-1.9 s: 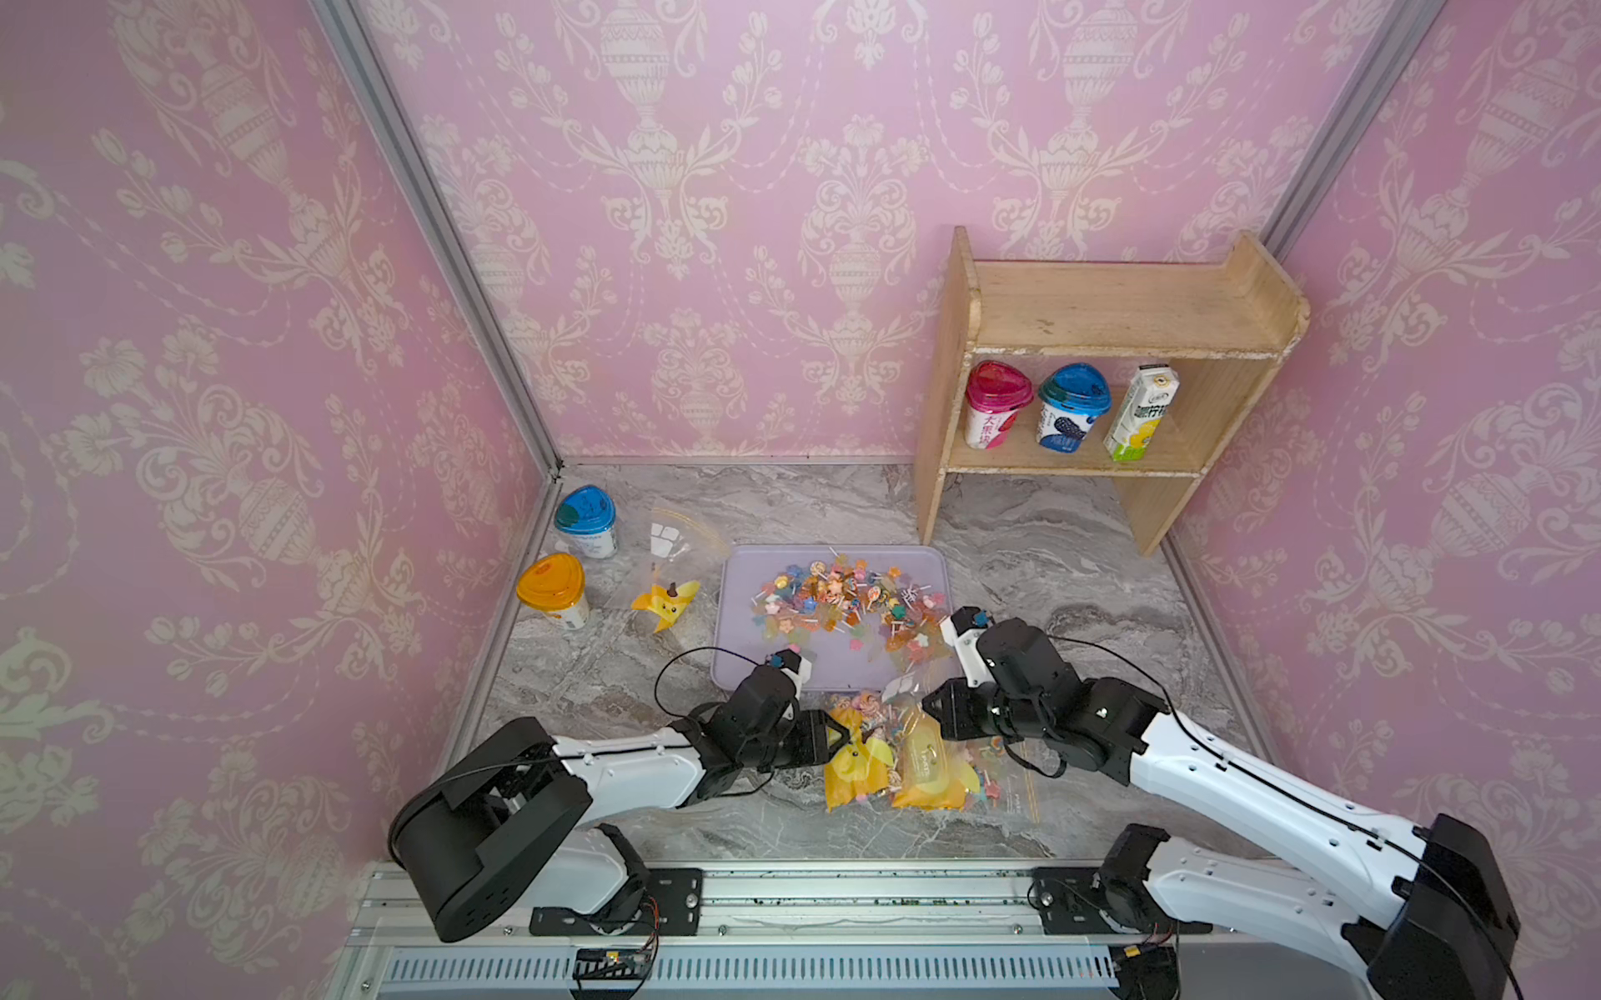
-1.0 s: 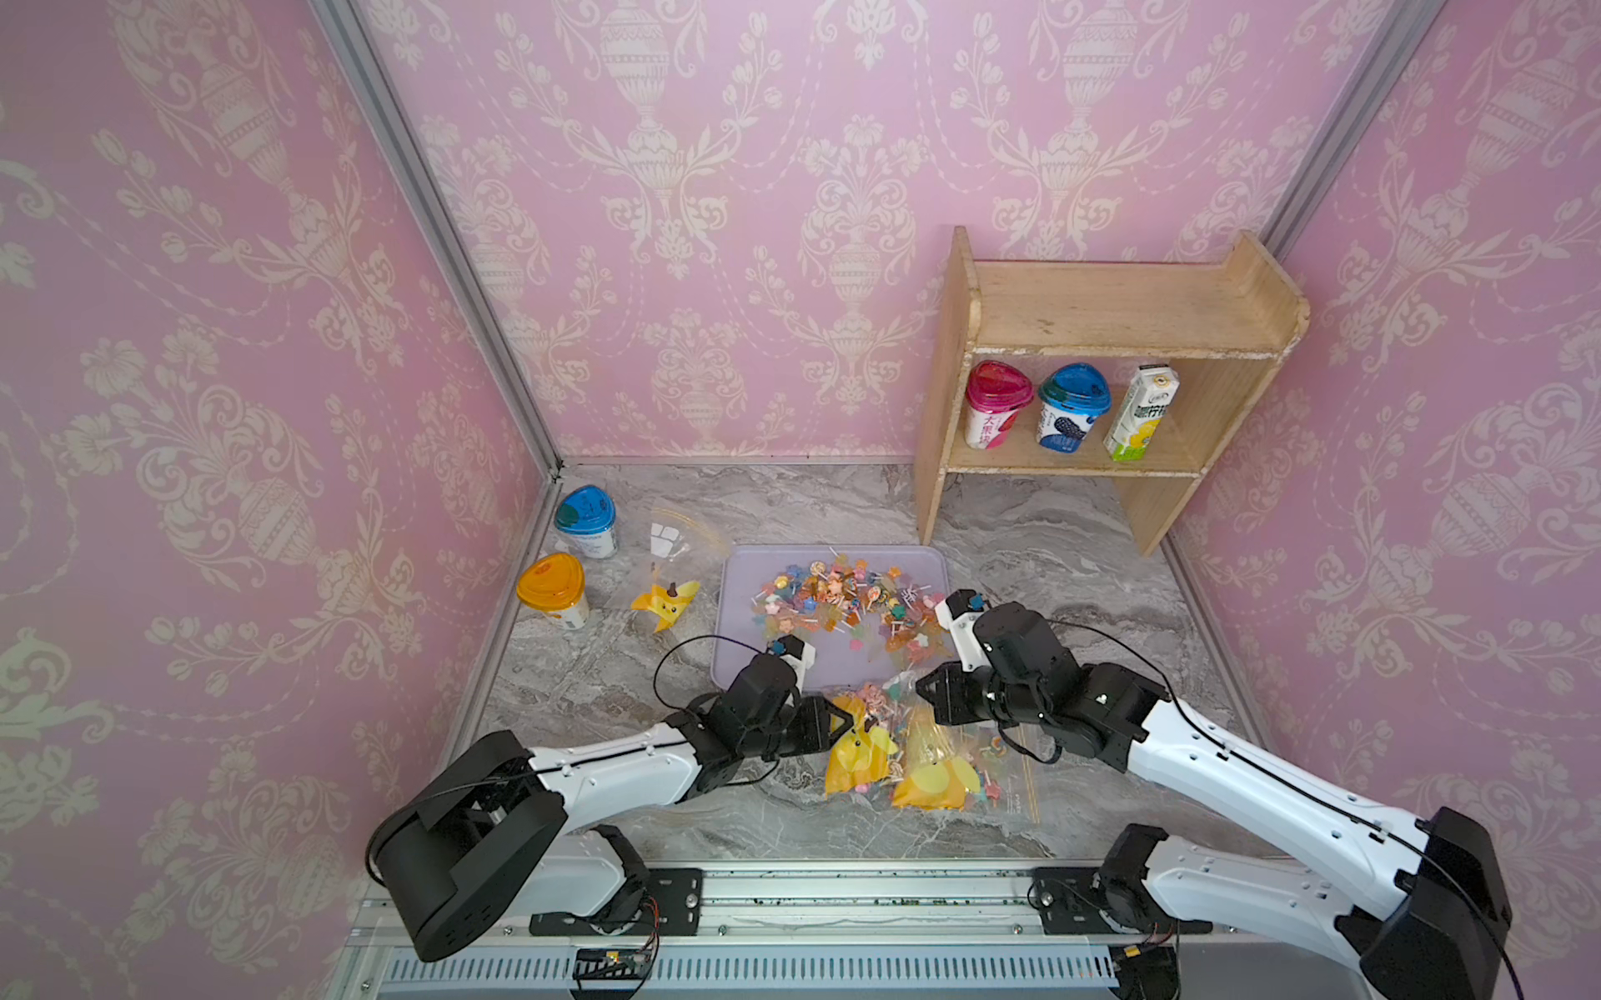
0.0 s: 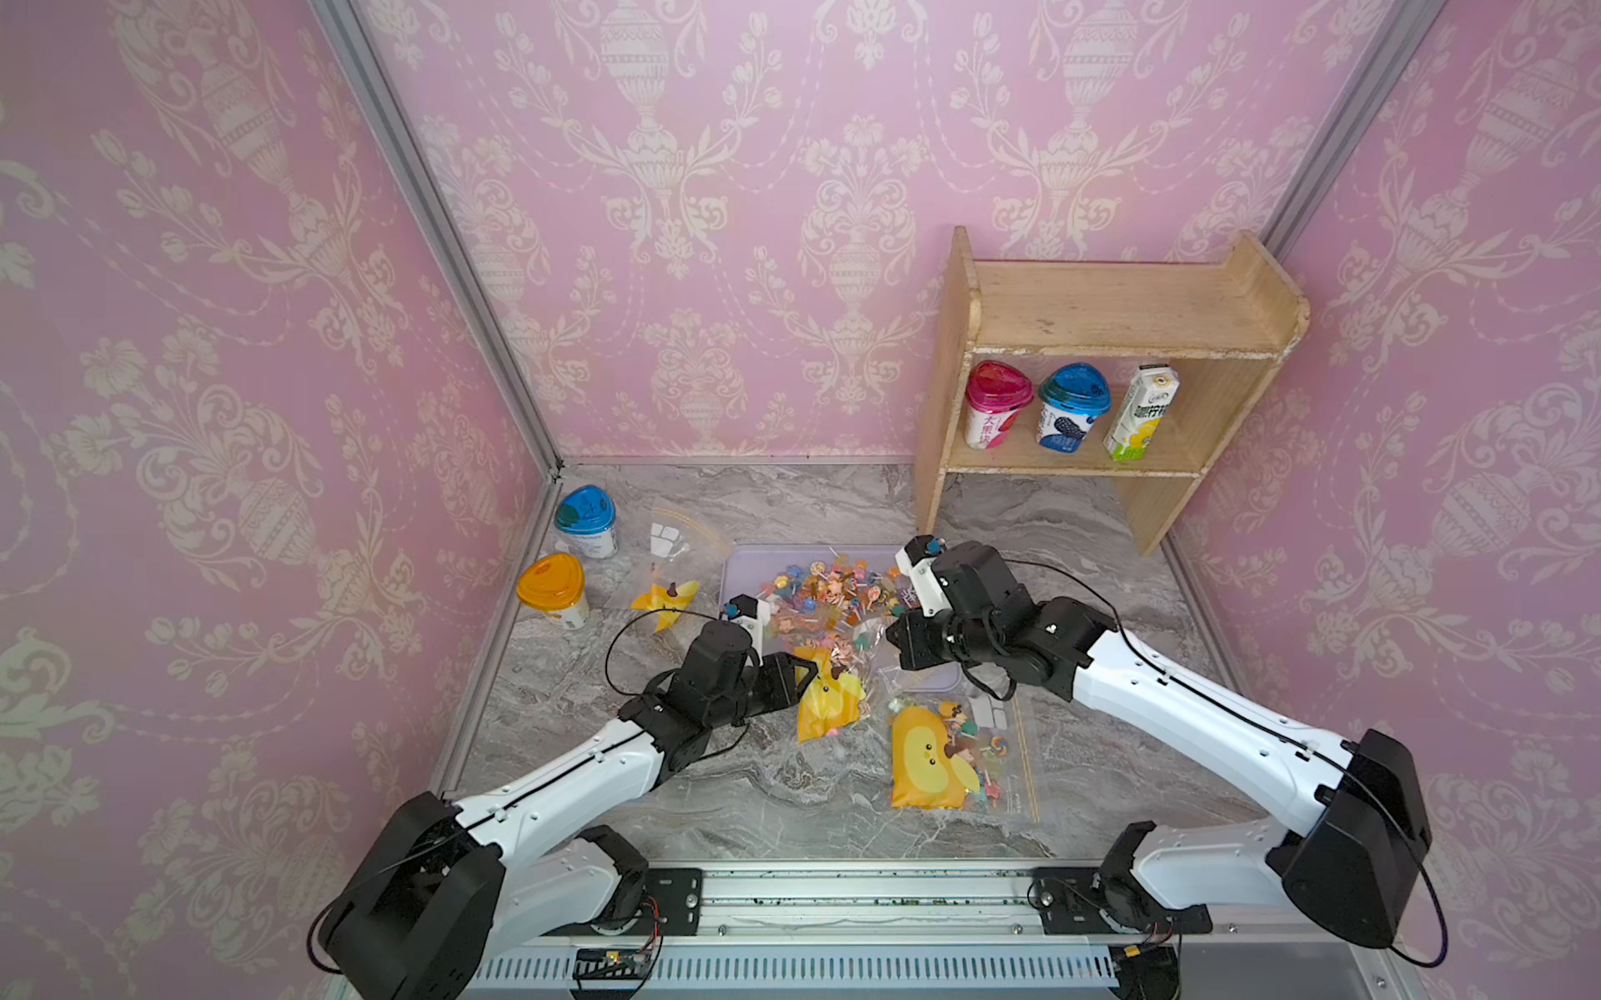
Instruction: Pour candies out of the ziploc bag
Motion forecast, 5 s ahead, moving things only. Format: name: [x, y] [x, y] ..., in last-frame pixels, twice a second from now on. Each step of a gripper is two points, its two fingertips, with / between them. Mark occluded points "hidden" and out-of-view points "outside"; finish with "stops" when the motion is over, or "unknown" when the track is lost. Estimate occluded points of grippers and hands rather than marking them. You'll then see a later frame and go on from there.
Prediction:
ziploc bag with yellow duck print: [848, 677] [843, 656] [838, 635] [836, 620] [834, 615] stops
robot's left gripper: [803, 672]/[815, 669] [791, 628]/[803, 624] [790, 601]/[802, 597] [786, 601]/[798, 597] [782, 593]/[794, 589] [783, 591]/[795, 587] [790, 584]/[802, 580] stops

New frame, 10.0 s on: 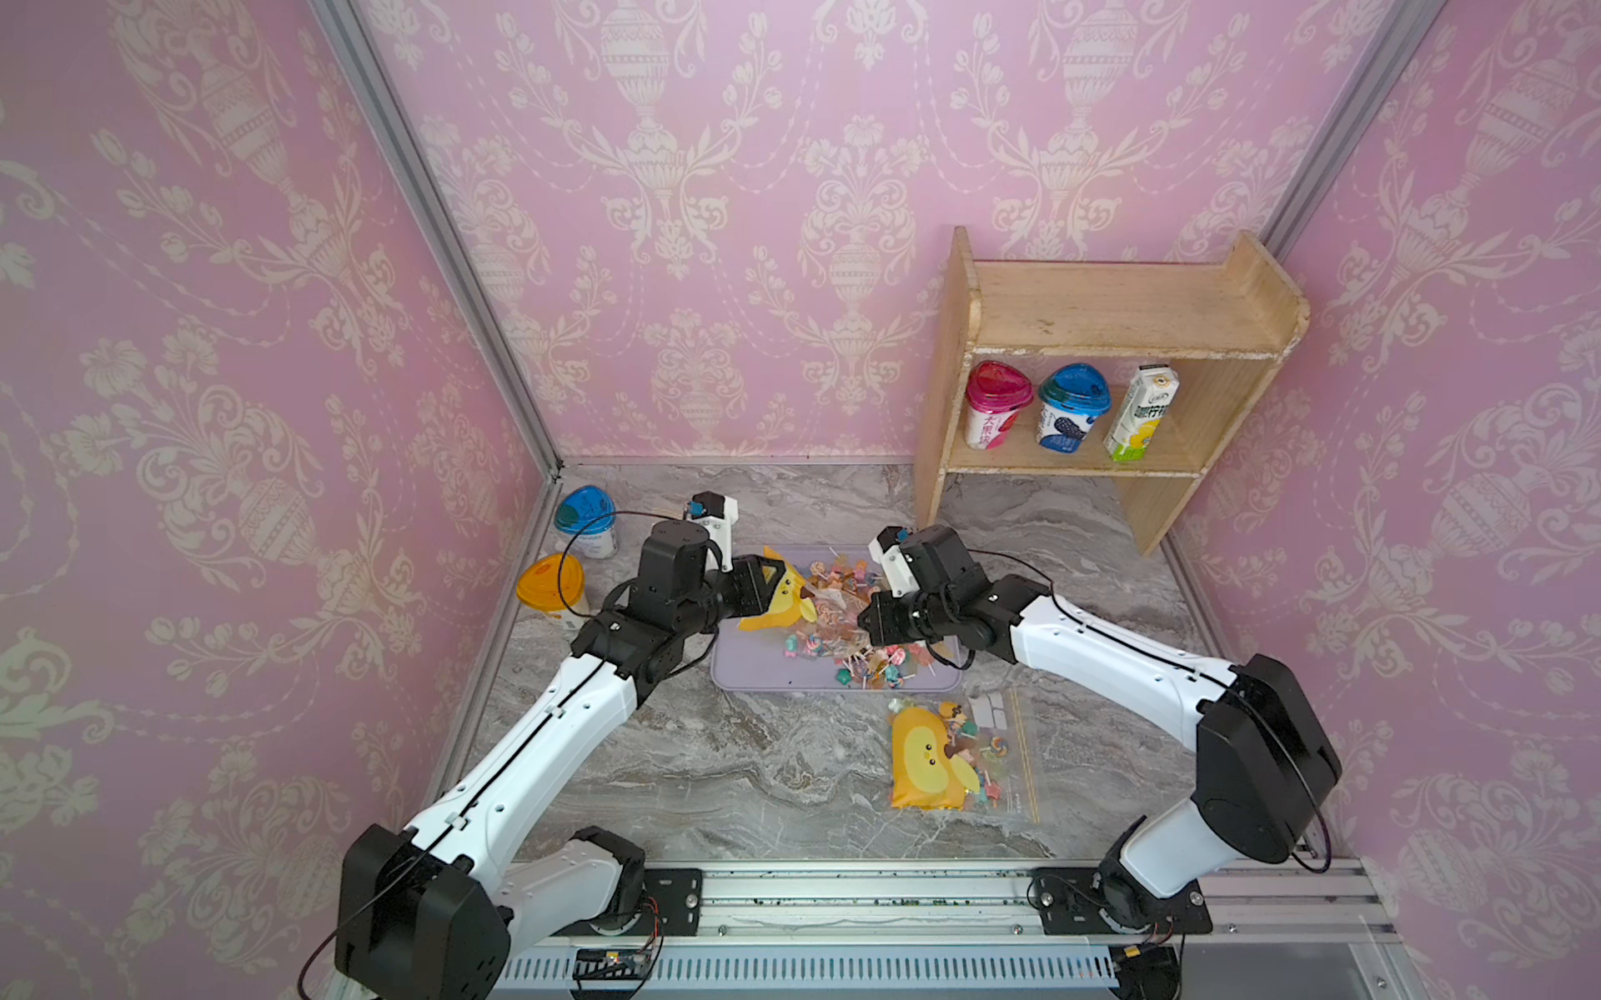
ziploc bag with yellow duck print: [805, 600] [804, 598] [803, 595] [795, 594] [789, 592] [785, 594] [781, 598] [776, 598] [768, 599] [761, 601] [756, 605]
robot's left gripper: [767, 568]/[781, 566] [766, 569]/[780, 567] [759, 564]/[773, 562] [754, 559]/[768, 557] [748, 559]/[762, 557] [747, 559]/[761, 557] [740, 569]/[754, 568] [733, 572]/[748, 570] [725, 573]/[740, 571] [717, 570]/[732, 568] [712, 583]/[728, 582]
robot's right gripper: [861, 620]/[862, 620] [861, 619]/[863, 619] [859, 609]/[861, 609] [853, 605]/[854, 604] [846, 603]/[847, 603] [844, 602]/[845, 602] [841, 606]/[842, 605] [835, 606]/[836, 606] [823, 608]/[824, 608] [815, 603]/[816, 603] [809, 608]/[810, 608]

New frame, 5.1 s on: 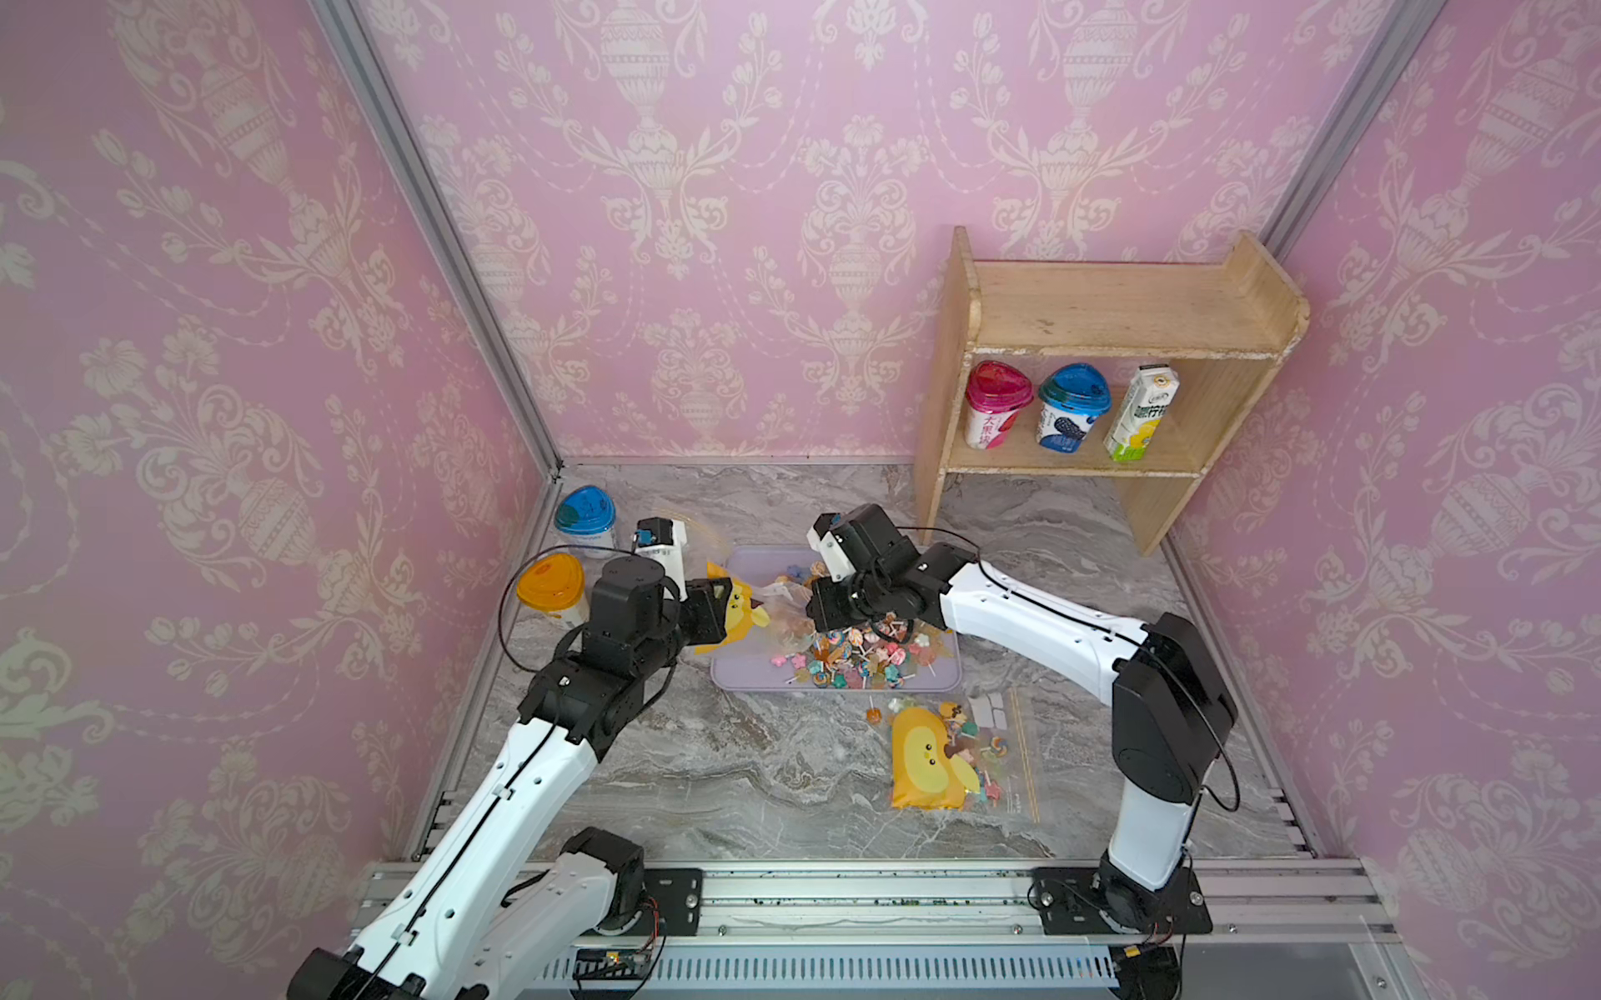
ziploc bag with yellow duck print: [756, 605] [757, 602] [759, 599] [763, 594] [771, 586] [778, 577] [766, 575] [708, 537] [681, 525] [678, 533] [679, 540]
robot's left gripper: [713, 585]/[729, 584] [705, 595]/[742, 589] [725, 592]/[726, 592] [733, 565]/[734, 565] [734, 569]/[735, 569] [732, 545]/[733, 545] [735, 540]/[736, 540] [691, 501]/[692, 501] [618, 518]/[628, 512] [583, 562]/[630, 524] [645, 482]/[690, 455]
robot's right gripper: [809, 609]/[810, 609] [812, 613]/[813, 612] [812, 613]/[813, 613] [809, 605]/[810, 605] [806, 607]/[808, 607] [826, 608]/[849, 605] [855, 623]/[879, 619] [880, 632]/[904, 629] stops

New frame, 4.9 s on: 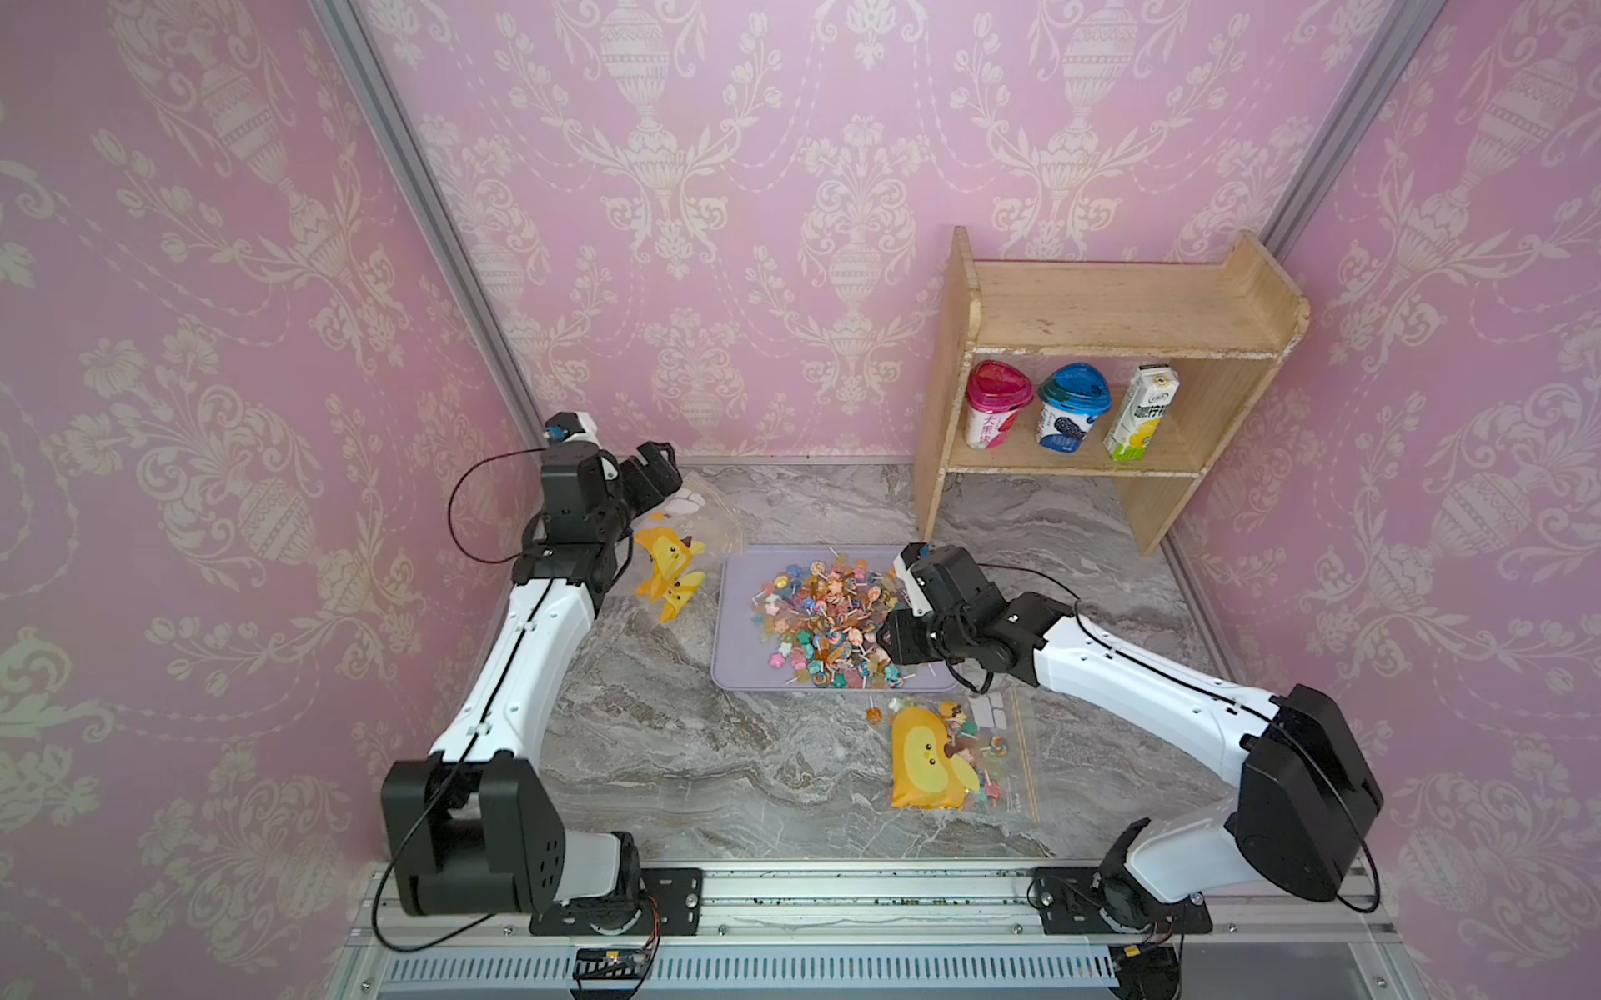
ziploc bag with yellow duck print: [675, 535] [703, 575] [694, 572] [687, 571] [688, 573] [692, 575] [688, 574] [688, 570] [690, 563] [691, 557] [684, 545]
robot's left gripper: [620, 481]/[668, 451] [671, 547]/[710, 521] [647, 555]/[689, 532] [634, 504]/[676, 478] [672, 512]/[717, 488] [657, 568]/[694, 538] [649, 555]/[688, 526] [645, 524]/[683, 496] [672, 551]/[716, 525] [690, 607]/[731, 578] [689, 550]/[727, 522]

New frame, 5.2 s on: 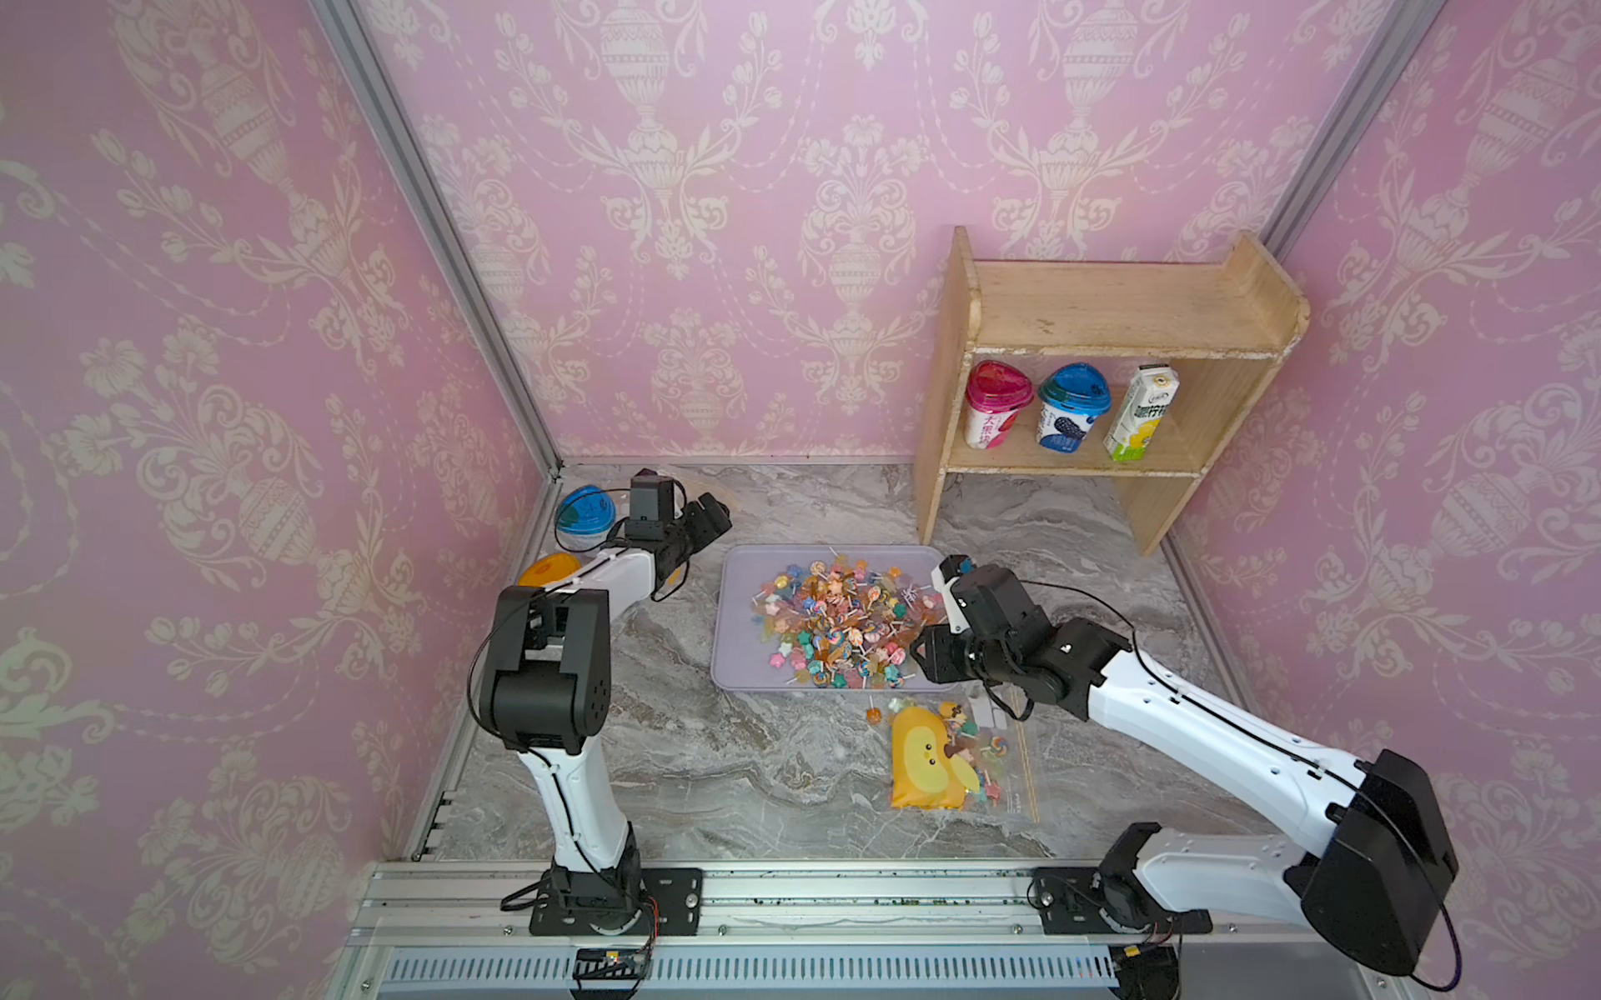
robot's left gripper: [689, 537]/[726, 509] [756, 548]/[806, 540] [834, 683]/[871, 695] [839, 714]/[875, 725] [855, 706]/[887, 715] [862, 711]/[881, 717] [860, 714]/[881, 722] [870, 709]/[887, 716] [869, 712]/[881, 718] [860, 692]/[873, 698] [790, 634]/[803, 637]
robot's right gripper: [911, 649]/[935, 646] [937, 669]/[962, 667] [949, 664]/[975, 663] [954, 659]/[979, 658] [956, 658]/[981, 657] stops

